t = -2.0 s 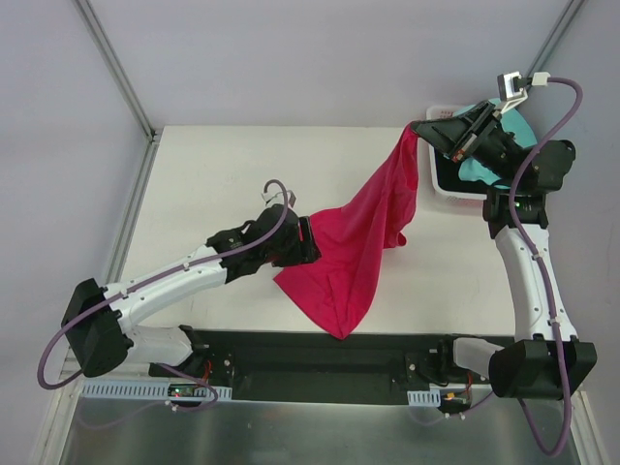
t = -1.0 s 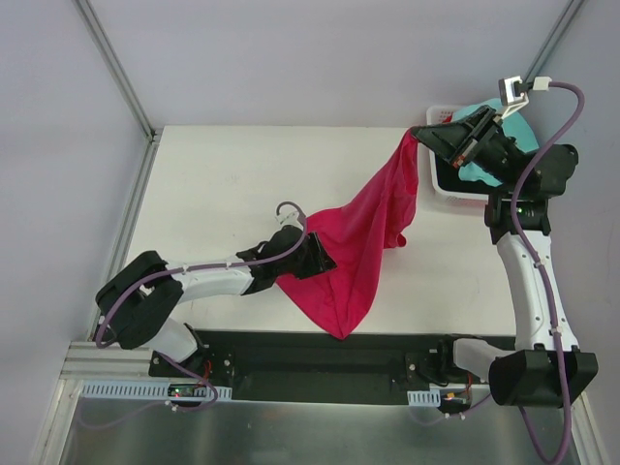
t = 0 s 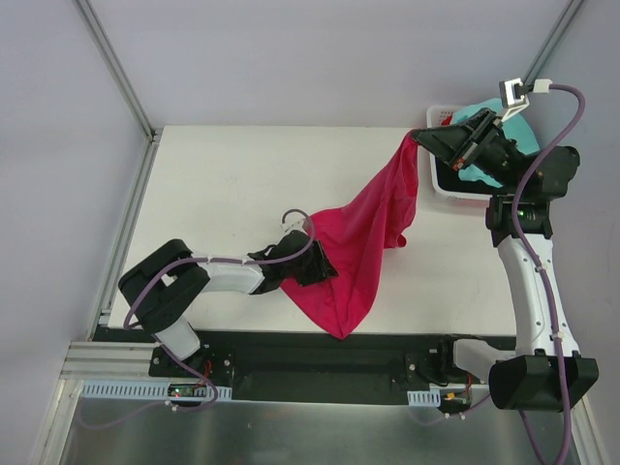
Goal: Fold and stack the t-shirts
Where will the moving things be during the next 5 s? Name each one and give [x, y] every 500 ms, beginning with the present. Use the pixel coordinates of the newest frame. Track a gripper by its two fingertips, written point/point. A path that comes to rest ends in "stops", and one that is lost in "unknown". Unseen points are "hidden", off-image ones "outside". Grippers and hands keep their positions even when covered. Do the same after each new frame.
crimson t-shirt: [355, 244] [355, 245] [355, 246] [349, 230] [343, 213] [337, 196] [339, 172] [341, 147] [337, 147] [332, 181] [329, 311]
robot's left gripper: [325, 277]/[337, 273] [331, 276]/[338, 273] [332, 275]/[332, 275] [260, 186]/[261, 186] [214, 192]/[215, 192] [216, 159]/[216, 159] [186, 111]/[187, 111] [194, 82]/[194, 81] [203, 87]/[203, 87] [151, 137]/[152, 137] [141, 150]/[142, 150]
robot's right gripper: [411, 131]/[411, 131] [411, 134]/[411, 134] [410, 139]/[410, 139] [407, 163]/[407, 163] [429, 149]/[429, 149] [443, 102]/[443, 102] [463, 68]/[463, 68] [473, 33]/[473, 33] [462, 48]/[462, 48] [471, 116]/[471, 116] [481, 192]/[481, 192]

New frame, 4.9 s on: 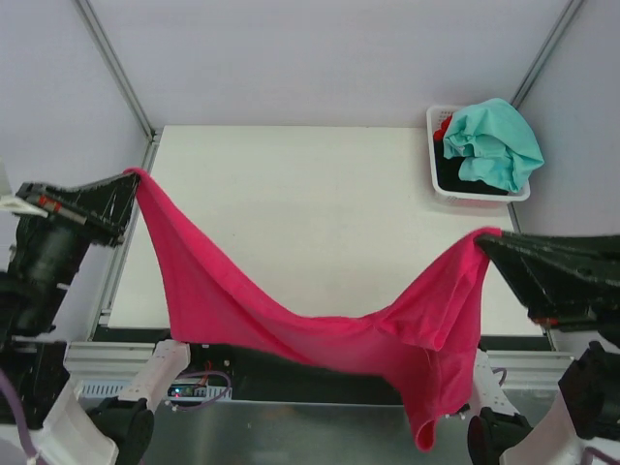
crimson t-shirt: [331, 324] [316, 226] [343, 172] [340, 180] [315, 219] stops
robot's left gripper: [136, 166]/[137, 166] [194, 93]/[195, 93] [207, 65]/[207, 65] [185, 147]/[198, 142] [167, 155]/[201, 137] [202, 189]/[231, 173] [227, 256]/[248, 244] [230, 257]/[248, 244] stops
robot's right gripper: [481, 215]/[481, 215] [452, 78]/[452, 78] [441, 69]/[441, 69] [434, 127]/[439, 125] [425, 131]/[440, 132] [382, 167]/[396, 170] [358, 260]/[379, 265] [358, 257]/[376, 262] [358, 252]/[375, 258] [355, 255]/[370, 263] [353, 256]/[366, 263]

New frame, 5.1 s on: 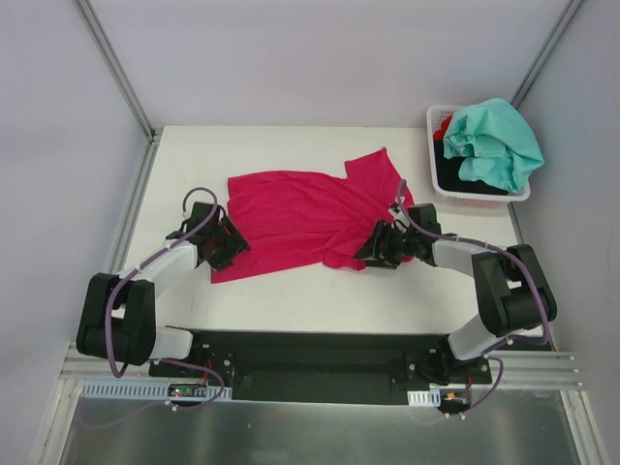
robot's left gripper: [232, 261]/[249, 248] [232, 263]/[249, 250] [232, 263]/[248, 250] [230, 262]/[247, 249] [230, 263]/[247, 250] [228, 261]/[245, 248] [228, 262]/[244, 249] [224, 267]/[242, 252] [208, 280]/[229, 264] [220, 273]/[225, 268] [228, 268]/[228, 267]

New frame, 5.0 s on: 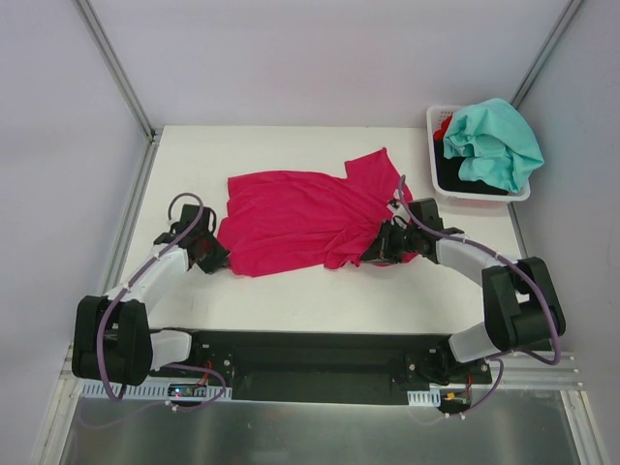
crimson t-shirt: [317, 218] [323, 176] [307, 152] [298, 208] [292, 257] [312, 225] [324, 249] [317, 256] [310, 263] stops
robot's left gripper: [228, 264]/[228, 263] [231, 134]/[232, 133] [194, 60]/[195, 59] [84, 151]/[85, 151] [152, 144]/[153, 144] [169, 153]/[170, 152] [207, 209]/[207, 208] [211, 214]/[212, 214] [214, 210]/[215, 210] [219, 208]/[220, 207] [222, 209]/[222, 208]
robot's right gripper: [360, 258]/[360, 258] [371, 131]/[371, 131] [397, 84]/[397, 84] [510, 206]/[510, 206] [435, 154]/[435, 154] [426, 158]/[426, 158] [387, 215]/[387, 215] [365, 254]/[365, 254] [379, 291]/[386, 291] [370, 283]/[381, 284] [321, 277]/[330, 275]

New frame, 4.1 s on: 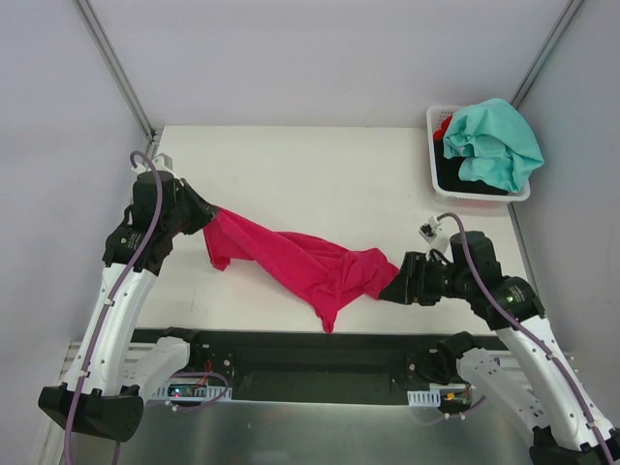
crimson t-shirt: [308, 264] [309, 265] [309, 265] [310, 265] [310, 265] [310, 265] [310, 265] [310, 265] [310, 264] [333, 236] [323, 205]
robot's left gripper: [216, 209]/[216, 208] [220, 208]/[221, 207] [222, 210]/[223, 209] [223, 216]/[223, 215] [223, 216]/[223, 215] [223, 216]/[223, 216] [223, 217]/[224, 216] [223, 217]/[224, 216] [224, 218]/[224, 218] [226, 211]/[226, 211] [204, 160]/[205, 159]
robot's right gripper: [379, 295]/[394, 295] [357, 279]/[367, 280] [317, 283]/[326, 280] [310, 269]/[326, 259] [321, 288]/[335, 279] [308, 291]/[321, 281] [310, 292]/[322, 282] [317, 294]/[321, 291] [325, 277]/[325, 277] [394, 167]/[394, 167] [438, 126]/[438, 126]

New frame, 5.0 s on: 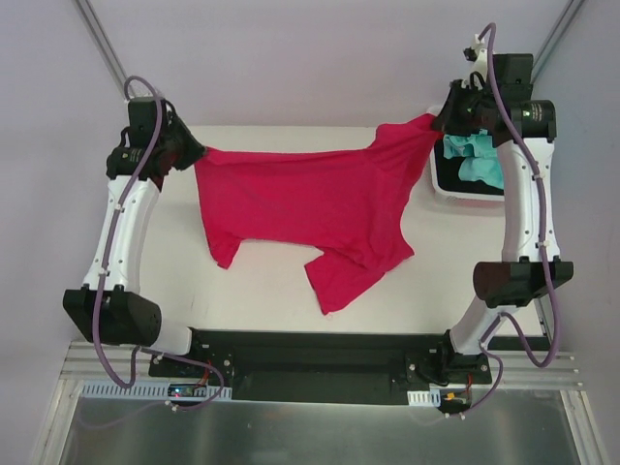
crimson t-shirt: [322, 202] [324, 164] [326, 125] [314, 107] [320, 265] [307, 241] [330, 159] [322, 153] [302, 174] [301, 214] [297, 254]
robot's left gripper: [205, 150]/[206, 150] [216, 93]/[216, 93] [209, 54]/[210, 53] [165, 49]/[166, 48] [108, 165]/[109, 165] [166, 74]/[167, 74] [224, 90]/[224, 89] [212, 24]/[212, 24] [220, 128]/[220, 128] [199, 135]/[200, 134] [180, 224]/[181, 223]
robot's right gripper: [434, 126]/[434, 126] [415, 93]/[415, 93] [438, 27]/[438, 27] [461, 33]/[461, 33] [515, 239]/[515, 239] [459, 80]/[459, 80] [421, 79]/[421, 79] [426, 43]/[426, 43] [394, 139]/[394, 139] [386, 163]/[386, 163] [402, 232]/[402, 232]

